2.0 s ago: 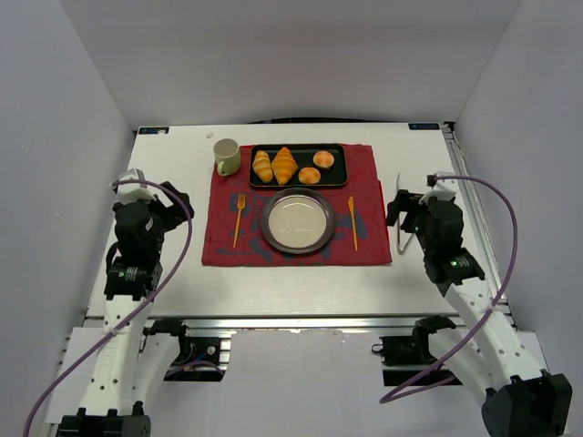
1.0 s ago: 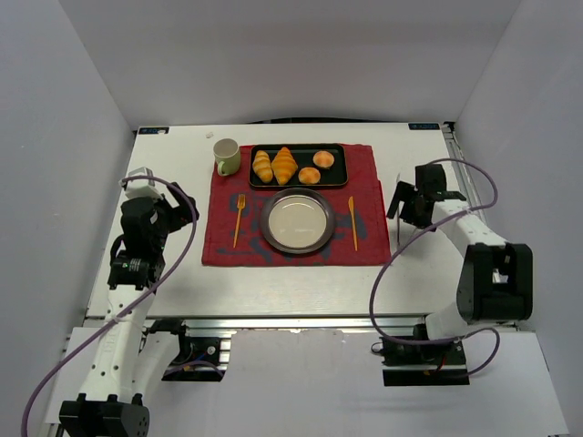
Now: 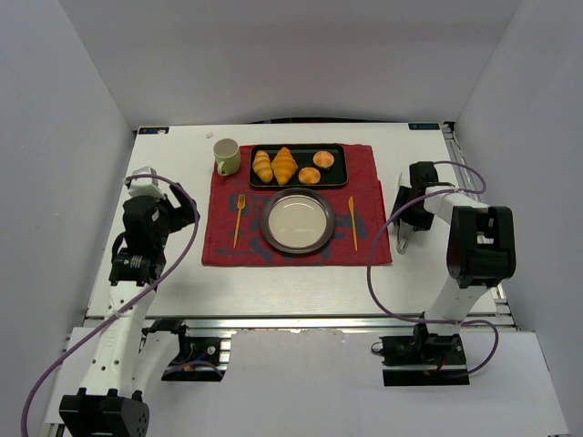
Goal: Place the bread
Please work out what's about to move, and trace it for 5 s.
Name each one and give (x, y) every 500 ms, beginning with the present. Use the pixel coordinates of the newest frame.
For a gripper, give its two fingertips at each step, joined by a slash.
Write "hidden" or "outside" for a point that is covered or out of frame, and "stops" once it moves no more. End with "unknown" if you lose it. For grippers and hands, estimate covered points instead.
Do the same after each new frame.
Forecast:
metal tongs: (407, 212) (405, 179) (367, 157) (332, 171) (326, 184) (326, 189) (328, 183) (321, 217) (311, 237) (310, 232) (317, 215)
round bread roll: (309, 176) (309, 176) (309, 176) (309, 176) (309, 176) (309, 176) (308, 173) (294, 204) (285, 223) stops
robot's right gripper: (397, 223)/(416, 229) (405, 204)/(422, 209) (359, 163)/(375, 164) (326, 181)/(339, 181) (326, 196)/(340, 195) (327, 202)/(337, 200) (327, 192)/(335, 191) (323, 221)/(331, 219) (312, 248)/(322, 245) (312, 243)/(326, 239) (317, 227)/(331, 224)

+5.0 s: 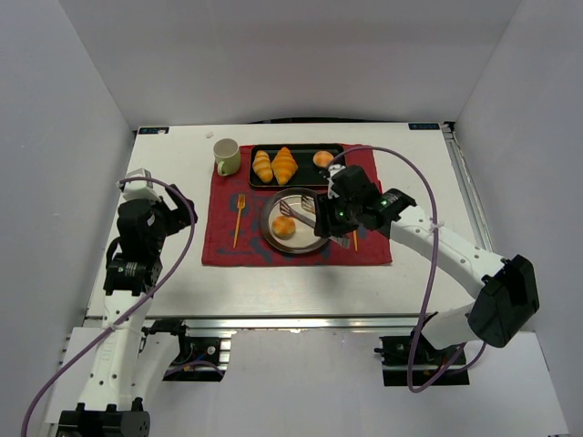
metal tongs: (315, 219) (338, 169) (338, 172) (335, 174) (337, 174) (340, 173) (342, 224) (341, 243) (340, 245) (340, 241) (345, 234)
round bread roll: (323, 159) (323, 159) (323, 159) (320, 158) (319, 157) (318, 150) (311, 199) (309, 221) (309, 224) stops
robot's right gripper: (316, 231)/(330, 228) (334, 179)/(349, 179) (336, 180)/(349, 181) (332, 186)/(342, 186) (336, 186)/(338, 186) (338, 172)/(341, 172) (341, 236)/(344, 236) (342, 256)/(344, 257) (340, 256)/(343, 257) (339, 253)/(348, 254) (346, 243)/(355, 244)

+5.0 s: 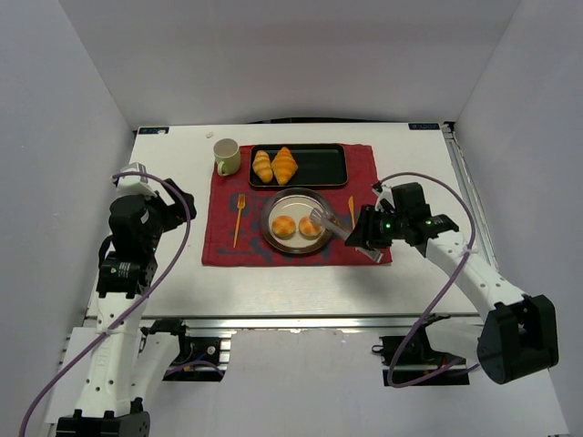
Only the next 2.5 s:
metal tongs: (345, 234) (365, 224) (409, 206) (415, 216) stops
robot's right gripper: (346, 242)/(355, 244) (359, 235)/(368, 236) (402, 214)/(412, 218) (409, 225)/(420, 228) (406, 215)/(433, 224) (397, 219)/(423, 228)

